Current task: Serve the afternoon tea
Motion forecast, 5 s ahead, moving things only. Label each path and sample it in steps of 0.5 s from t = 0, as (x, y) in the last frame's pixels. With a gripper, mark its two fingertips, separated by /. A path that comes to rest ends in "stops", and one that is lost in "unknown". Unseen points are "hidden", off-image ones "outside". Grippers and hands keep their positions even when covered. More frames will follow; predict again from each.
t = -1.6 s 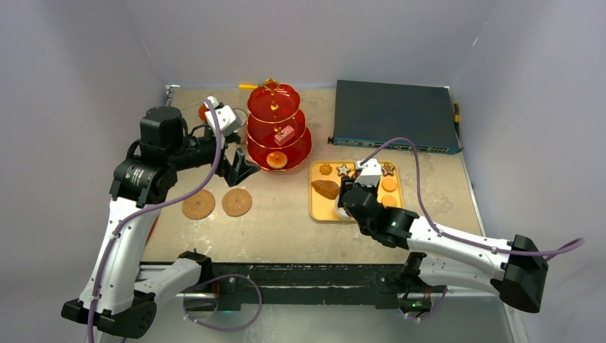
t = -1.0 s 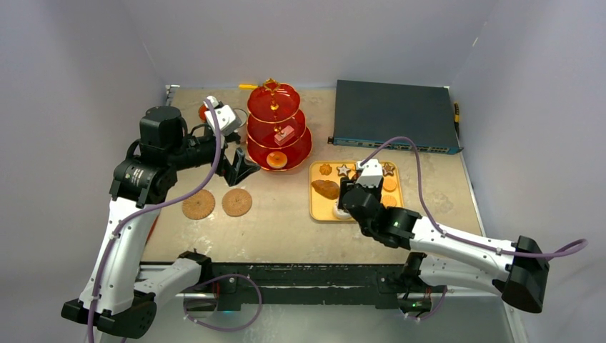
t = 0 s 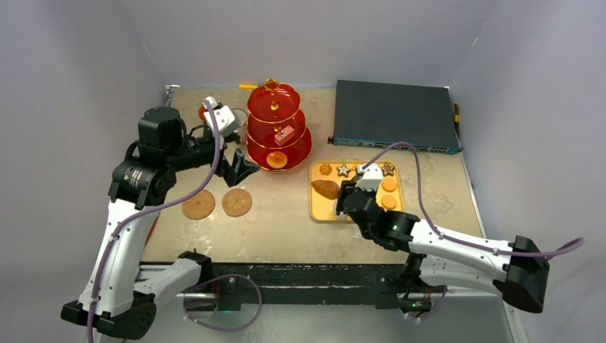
white iced donut: (343, 208) (328, 182) (314, 157) (301, 149) stops
white-tipped serving tongs: (349, 191) (343, 167) (337, 143) (324, 135) (322, 134) (332, 136) (347, 154) (343, 167) (341, 174) (333, 178) (335, 173)
robot's right gripper: (339, 192)/(354, 192) (339, 178)/(353, 179) (330, 140)/(341, 143) (314, 128)/(324, 131) (312, 126)/(326, 130) (320, 125)/(335, 129) (337, 152)/(354, 154) (332, 167)/(350, 165) (329, 176)/(346, 173) (323, 181)/(339, 176) (323, 176)/(337, 172)

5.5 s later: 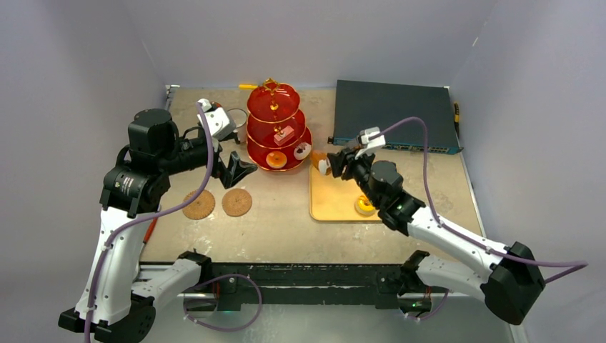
brown croissant: (319, 161) (304, 123) (298, 120) stops
yellow iced donut: (365, 205) (365, 205) (365, 205) (365, 205) (365, 205) (365, 205) (365, 205) (365, 205) (365, 205) (357, 196) (334, 163)
white-tipped serving tongs: (342, 153) (326, 116) (316, 109) (314, 110) (338, 129) (362, 154) (374, 171) (376, 174) (374, 176) (368, 170) (347, 142)
robot's right gripper: (329, 153)/(343, 150) (315, 115)/(328, 111) (301, 105)/(313, 101) (299, 108)/(316, 102) (321, 119)/(339, 115) (359, 154)/(377, 156) (368, 172)/(386, 175) (367, 175)/(388, 180) (366, 177)/(386, 183) (365, 174)/(379, 177) (336, 139)/(350, 140)

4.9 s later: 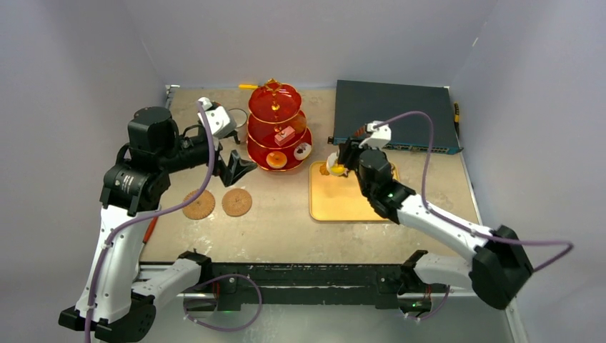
white iced donut: (302, 151) (302, 151) (302, 151) (302, 151) (301, 152) (298, 155) (295, 158) stops
yellow iced donut: (336, 166) (326, 152) (315, 138) (308, 131) (305, 134) (304, 138) (303, 142) stops
white-tipped serving tongs: (349, 145) (339, 132) (328, 118) (321, 111) (323, 114) (327, 115) (331, 116) (335, 117) (339, 118) (343, 120) (345, 120)
robot's left gripper: (240, 135)/(257, 164) (247, 111)/(268, 131) (256, 97)/(275, 115) (256, 97)/(275, 116) (254, 98)/(274, 117) (255, 89)/(275, 108) (265, 87)/(279, 101) (271, 89)/(275, 93) (263, 84)/(273, 95) (270, 77)/(280, 99) (276, 88)/(279, 96)
robot's right gripper: (342, 143)/(356, 144) (325, 118)/(338, 118) (316, 108)/(329, 109) (307, 110)/(321, 110) (306, 114)/(324, 114) (303, 121)/(320, 118) (312, 119)/(328, 115) (327, 116)/(343, 112) (331, 118)/(346, 115) stops

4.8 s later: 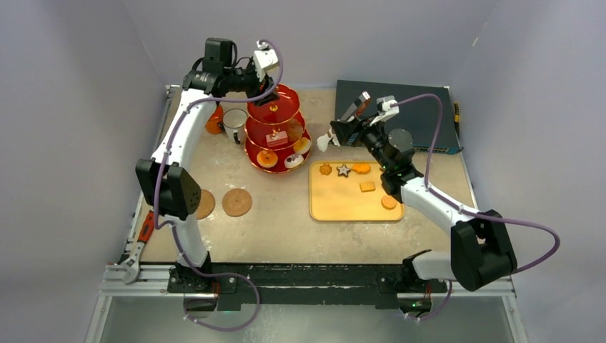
orange fish-shaped pastry: (361, 169) (361, 169) (361, 169) (361, 169) (361, 169) (362, 169) (364, 169) (350, 173) (315, 182) (289, 183) (278, 174)
white-tipped serving tongs: (345, 120) (347, 120) (352, 123) (362, 136) (370, 143) (371, 145) (369, 146) (358, 149) (323, 159) (295, 163) (289, 159)
robot's left gripper: (275, 85)/(280, 97) (274, 94)/(275, 96) (275, 90)/(280, 95) (278, 98)/(283, 102) (262, 89)/(289, 107) (251, 89)/(280, 107) (244, 89)/(274, 107) (242, 88)/(273, 106) stops
robot's right gripper: (332, 121)/(347, 117) (334, 121)/(349, 118) (340, 124)/(356, 121) (350, 139)/(367, 139) (364, 140)/(382, 143) (364, 145)/(383, 148) (363, 143)/(378, 146) (357, 142)/(369, 143) (314, 165)/(326, 164) (285, 155)/(297, 153) (277, 157)/(296, 154)

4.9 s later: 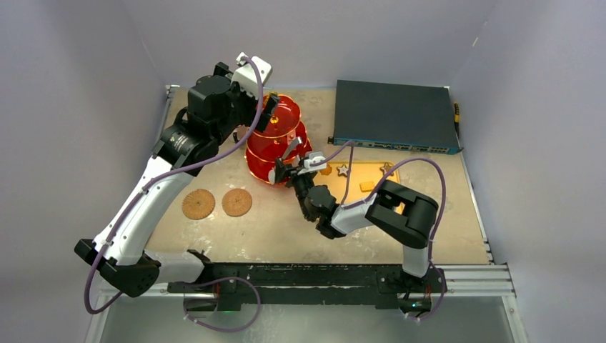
white-tipped serving tongs: (286, 159) (313, 161) (360, 165) (362, 170) (356, 166) (350, 162) (350, 161) (351, 161) (352, 163) (354, 164) (357, 153)
robot's right gripper: (277, 157)/(296, 154) (303, 157)/(324, 155) (352, 156)/(373, 162) (353, 162)/(375, 167) (342, 151)/(362, 154) (338, 155)/(357, 156) (339, 154)/(355, 155) (340, 154)/(358, 156) (340, 154)/(355, 156) (342, 158)/(356, 159) (346, 148)/(358, 149)

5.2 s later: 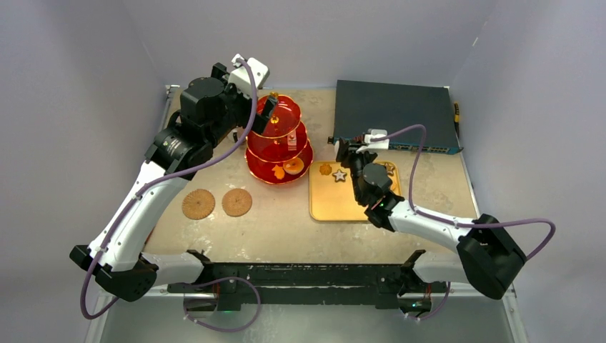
white-tipped serving tongs: (357, 143) (354, 157) (351, 163) (351, 164) (353, 163) (351, 164) (344, 167) (340, 171) (341, 172) (345, 170) (325, 147)
robot's right gripper: (342, 137)/(354, 138) (340, 156)/(353, 156) (337, 161)/(354, 160) (337, 160)/(352, 160) (339, 159)/(353, 159) (338, 156)/(352, 156) (331, 163)/(349, 162) (328, 167)/(346, 164) (328, 168)/(344, 167) (332, 166)/(347, 164) (312, 144)/(327, 140)

